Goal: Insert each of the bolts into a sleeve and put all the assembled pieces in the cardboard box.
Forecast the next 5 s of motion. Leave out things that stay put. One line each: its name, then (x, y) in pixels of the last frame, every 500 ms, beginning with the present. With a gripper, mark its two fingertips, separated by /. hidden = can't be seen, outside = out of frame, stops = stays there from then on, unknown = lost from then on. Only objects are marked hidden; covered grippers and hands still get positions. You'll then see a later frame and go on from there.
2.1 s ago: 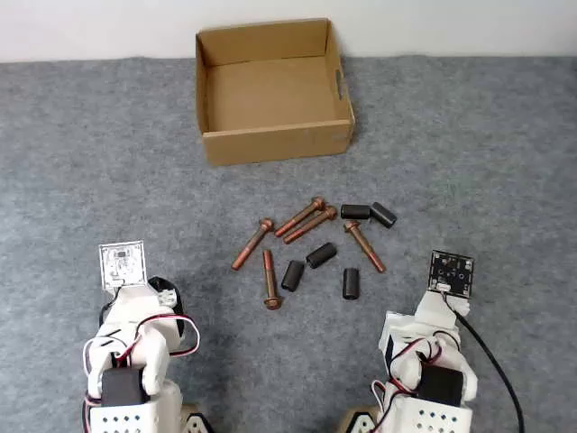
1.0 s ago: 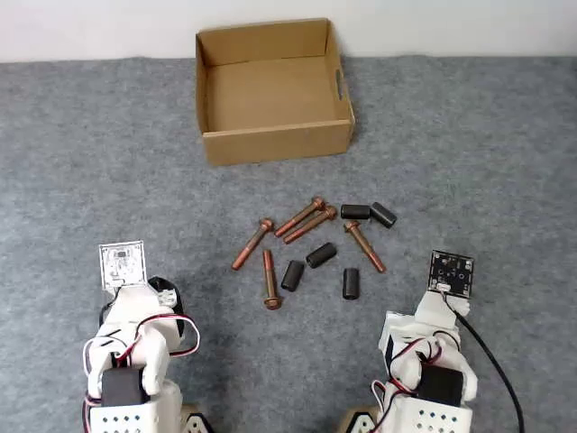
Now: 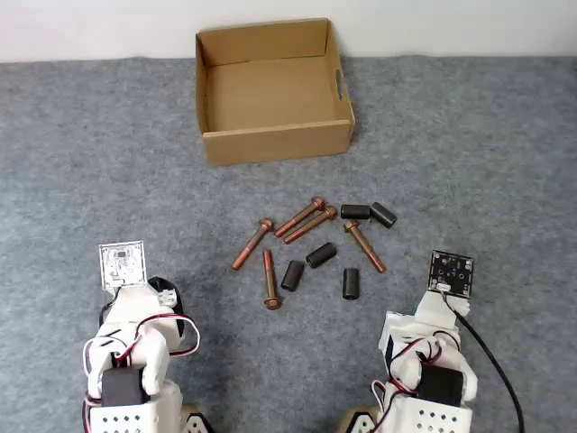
right gripper: (408, 323)/(415, 325) (386, 317)/(394, 317) (384, 301)/(392, 301) (371, 298)/(387, 297) (348, 283)/(371, 281) (340, 280)/(366, 276) (336, 290)/(360, 286) (346, 288)/(363, 287) (356, 279)/(373, 279) (393, 279)/(411, 285) (410, 297)/(429, 305)

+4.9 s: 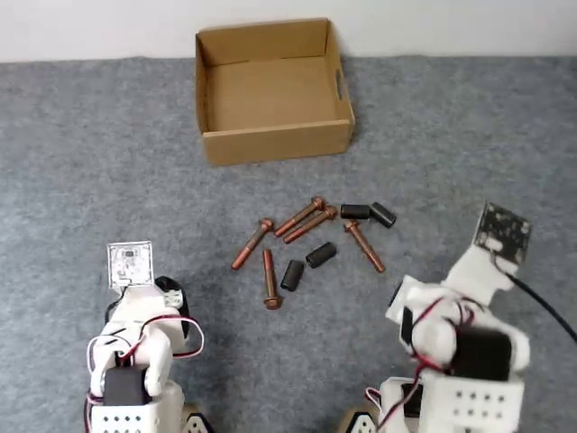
black cylindrical sleeve: hidden (432, 304) (432, 303) (432, 303) (432, 303) (432, 303) (432, 303) (434, 302) (431, 298) (404, 287) (336, 279)
copper flange bolt: (253, 243) (253, 243) (253, 243) (253, 243) (253, 243) (254, 242) (254, 242) (264, 229) (272, 242) (265, 252) (265, 230)
left gripper: (160, 280)/(166, 280) (158, 261)/(164, 261) (187, 245)/(195, 248) (206, 225)/(225, 237) (235, 230)/(256, 242) (248, 233)/(266, 244) (251, 236)/(264, 244) (262, 225)/(273, 232) (279, 218)/(291, 224) (264, 230)/(277, 235) (252, 211)/(271, 214)
right gripper: (408, 297)/(426, 304) (418, 297)/(437, 309) (418, 296)/(437, 308) (418, 296)/(437, 308) (418, 296)/(437, 308) (418, 296)/(437, 308) (418, 296)/(437, 308) (420, 296)/(440, 308) (416, 295)/(438, 305) (389, 288)/(413, 295) (323, 285)/(347, 281)

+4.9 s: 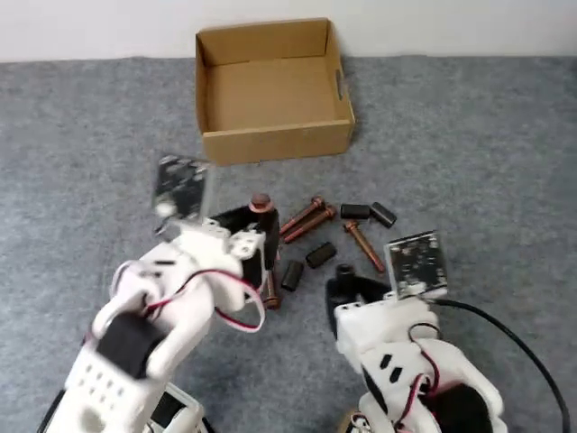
black cylindrical sleeve: (345, 279) (297, 279) (294, 278) (292, 281) (307, 268) (323, 255) (338, 242) (317, 155) (307, 122) (300, 104) (294, 97)
copper flange bolt: (266, 229) (262, 232) (262, 242) (275, 255) (296, 251) (317, 247) (338, 244) (318, 157) (308, 125) (301, 106) (295, 99)
left gripper: (255, 209)/(272, 213) (240, 217)/(265, 218) (235, 227)/(262, 226) (254, 240)/(279, 243) (230, 245)/(248, 247) (205, 250)/(218, 250) (180, 254)/(188, 254) (179, 259)/(185, 259) stops
right gripper: (333, 284)/(357, 282) (286, 287)/(307, 277) (282, 284)/(304, 269) (283, 290)/(304, 270) (297, 275)/(319, 262) (311, 261)/(334, 253) (325, 247)/(350, 245) (305, 164)/(327, 161) (297, 133)/(317, 129) (292, 114)/(310, 110) (286, 106)/(305, 102)

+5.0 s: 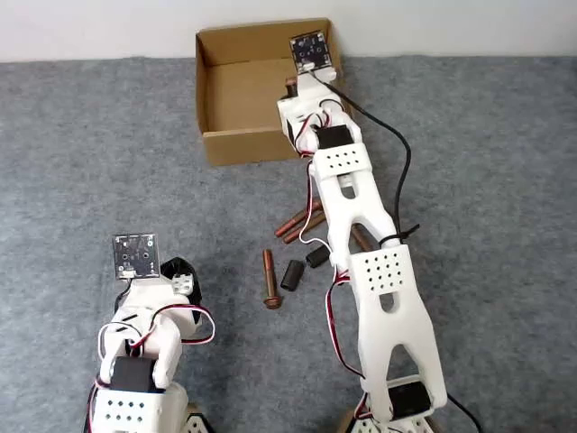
black cylindrical sleeve: (294, 97) hidden hidden hidden (311, 117) stops
copper flange bolt: (295, 99) hidden hidden hidden (311, 116) stops
black cylindrical sleeve: (321, 255) (321, 255) (321, 255) (321, 255) (321, 255) (321, 255) (321, 255) (322, 254) (344, 246) (379, 236) (410, 237)
left gripper: (175, 261)/(181, 261) (174, 261)/(181, 261) (174, 261)/(180, 261) (174, 261)/(180, 261) (174, 261)/(180, 261) (174, 261)/(180, 261) (174, 261)/(180, 261) (174, 261)/(180, 261) (175, 258)/(181, 258) (176, 253)/(183, 253) (178, 246)/(186, 246)
right gripper: (286, 106)/(305, 102) (288, 113)/(310, 109) (290, 120)/(315, 116) (292, 158)/(318, 152) (293, 204)/(321, 196) (298, 238)/(324, 228) (304, 254)/(327, 242) (311, 257)/(329, 245) (334, 250)/(350, 245) (366, 239)/(385, 244) (394, 239)/(414, 251)

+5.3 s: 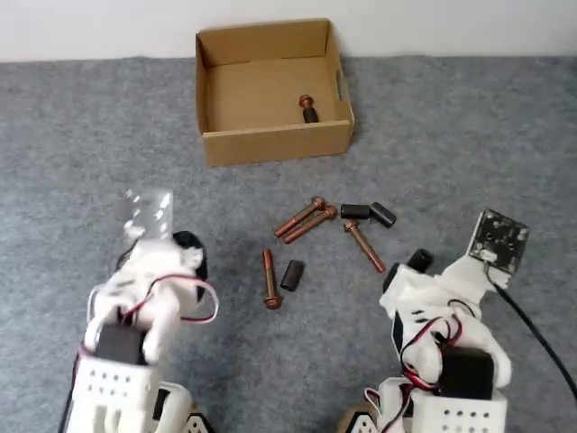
black cylindrical sleeve: (417, 265) (426, 282) (429, 280) (429, 280) (429, 280) (429, 280) (426, 280) (408, 278) (372, 280) (318, 283) (294, 283)
copper flange bolt: (311, 224) (311, 224) (311, 224) (311, 224) (311, 224) hidden hidden (281, 230) (254, 246) (242, 236) (248, 231)
left gripper: (180, 235)/(188, 235) (243, 229)/(253, 235) (288, 212)/(304, 224) (306, 213)/(320, 226) (311, 217)/(323, 233) (317, 209)/(328, 222) (318, 202)/(328, 211) (287, 213)/(298, 222) (252, 232)/(265, 241) (233, 229)/(249, 233) (236, 225)/(255, 228)
right gripper: (398, 266)/(418, 278) (406, 281)/(426, 294) (409, 280)/(430, 292) (409, 280)/(430, 292) (409, 280)/(430, 292) (409, 280)/(430, 292) (407, 280)/(428, 292) (390, 281)/(413, 291) (356, 285)/(380, 290) (308, 290)/(330, 285) (285, 291)/(306, 280)

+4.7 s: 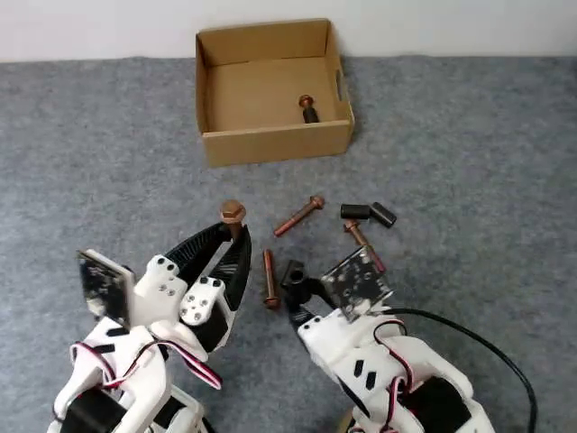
black cylindrical sleeve: (298, 285) (291, 282) (285, 281) (279, 285) (278, 290) (279, 291) (281, 288) (285, 285) (297, 281) (349, 264) (354, 204)
copper flange bolt: (237, 231) (255, 231) (267, 231) (272, 233) (266, 252) (266, 259) (270, 274) (282, 281) (297, 276) (350, 261) (354, 202)
left gripper: (225, 226)/(244, 229) (243, 224)/(262, 227) (257, 223)/(275, 226) (263, 225)/(279, 228) (253, 244)/(272, 247) (253, 250)/(272, 254) (256, 267)/(277, 272) (262, 273)/(296, 296) (225, 252)/(239, 259) (178, 259)/(185, 259) (169, 266)/(176, 266)
right gripper: (289, 292)/(311, 284) (282, 290)/(302, 277) (276, 290)/(296, 274) (271, 297)/(290, 279) (270, 301)/(289, 282) (270, 301)/(289, 282) (273, 298)/(292, 279) (277, 295)/(297, 275) (289, 287)/(310, 269) (337, 266)/(361, 263) (341, 212)/(365, 209)

